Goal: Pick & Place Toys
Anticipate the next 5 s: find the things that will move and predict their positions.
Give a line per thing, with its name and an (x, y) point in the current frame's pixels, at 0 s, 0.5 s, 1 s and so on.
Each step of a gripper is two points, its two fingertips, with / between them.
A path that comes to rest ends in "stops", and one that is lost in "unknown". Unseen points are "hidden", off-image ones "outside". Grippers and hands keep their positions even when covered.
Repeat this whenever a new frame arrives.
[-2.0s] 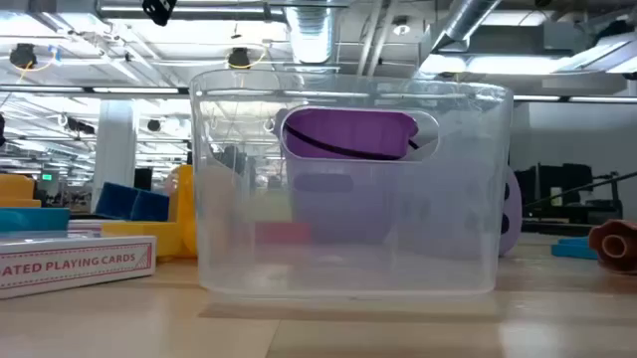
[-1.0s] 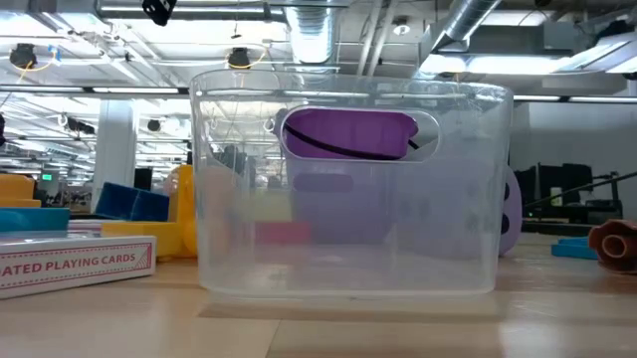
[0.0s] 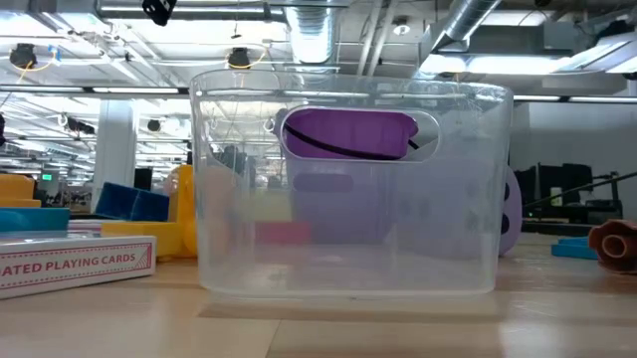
robot's left gripper: outside outside outside outside outside outside outside (205, 12)/(225, 13) (135, 66)/(160, 57) (62, 100)/(91, 104) outside/(37, 162)

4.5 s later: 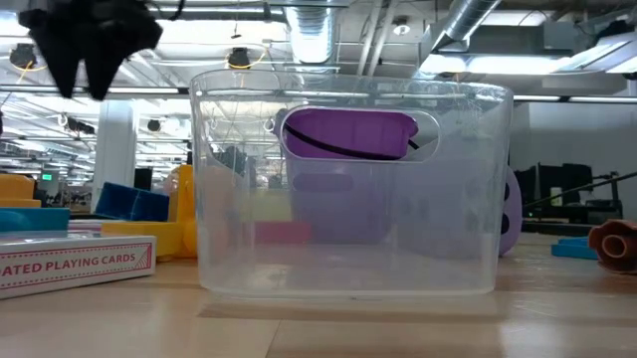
small yellow toy block: hidden hidden hidden hidden hidden hidden (127, 112) (229, 41) (264, 58) (255, 134) (241, 174)
robot's left gripper: (62, 100)/(91, 104) outside/(37, 162) outside/(25, 194) outside/(35, 196) (9, 190)/(35, 194) (17, 187)/(41, 190) (115, 100)/(133, 90) (237, 12)/outside (270, 71)/(279, 62) (252, 145)/(264, 143) (231, 163)/(244, 163)

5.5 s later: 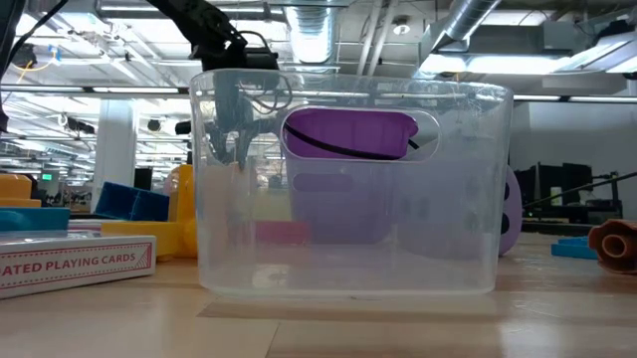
robot's left gripper: (226, 171)/(239, 171) (231, 186)/(244, 186) (230, 187)/(244, 188) (231, 185)/(248, 185) (247, 131)/(261, 127) (244, 35)/(250, 20) (235, 2)/outside (270, 3)/outside outside outside outside
robot's right gripper: outside outside outside outside outside outside outside outside outside/(537, 14) outside/(567, 24) outside/(600, 109)

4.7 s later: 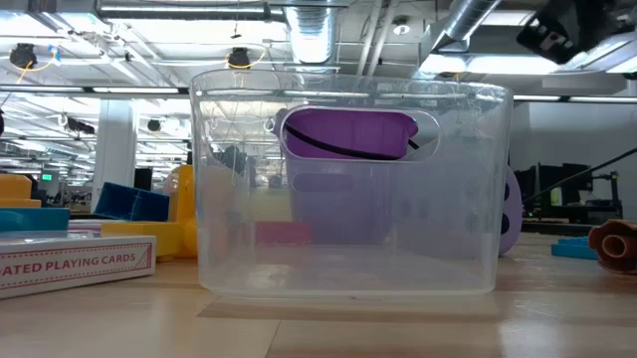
red playing card box: hidden hidden hidden (635, 194) hidden (619, 178) (507, 44) (406, 5) (367, 26) (341, 59) (338, 121)
brown fluted toy cylinder: (619, 246) (619, 246) (618, 246) (617, 246) (617, 246) (613, 245) (581, 241) (561, 239) stops
flat light blue toy block: (578, 248) (578, 248) (578, 248) (578, 248) (578, 248) (578, 248) (594, 248) (604, 248) stops
robot's right gripper: outside/(587, 48) outside/(620, 144) outside outside outside outside outside outside outside/(361, 7) (354, 48)/(351, 56) (346, 106)/(343, 110)

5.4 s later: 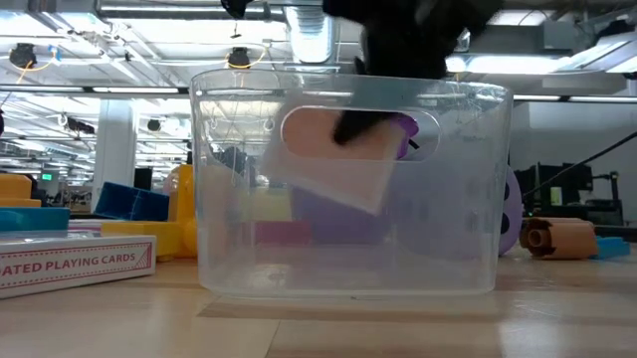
red playing card box: (333, 151) (331, 177) (329, 198) (324, 201) (320, 204) stops
robot's left gripper: outside outside outside outside outside outside outside outside outside outside (279, 29)/(270, 13)
robot's right gripper: (341, 135)/(339, 138) (340, 142)/(338, 145) (340, 140)/(336, 145) (341, 121)/(334, 126) (412, 91)/(402, 94) (561, 36)/(546, 46) (619, 61)/(603, 65) (596, 81)/(586, 81) (589, 81)/(580, 79) (590, 81)/(581, 78) (604, 79)/(593, 77)

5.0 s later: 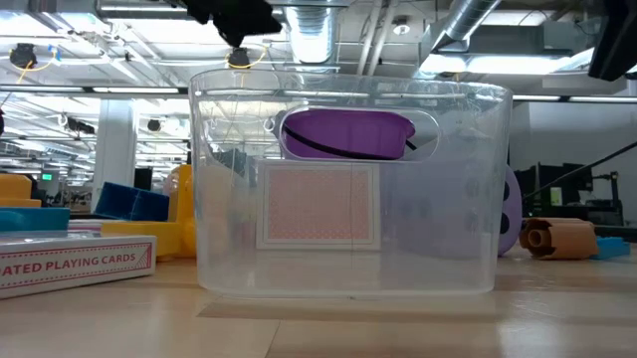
large yellow toy block: (203, 212) (203, 212) (203, 212) (203, 212) (202, 212) (196, 212) (192, 212) (188, 212) (189, 182) (195, 106) (225, 101)
robot's left gripper: (279, 29)/(270, 13) (262, 77)/(244, 61) (237, 89)/(190, 75) (238, 154)/(183, 152) (221, 182)/(164, 184) (215, 180)/(153, 178) (215, 180)/(160, 177) (207, 178)/(177, 177) (186, 172)/(156, 170) (204, 89)/(190, 82) (225, 112)/(227, 111)

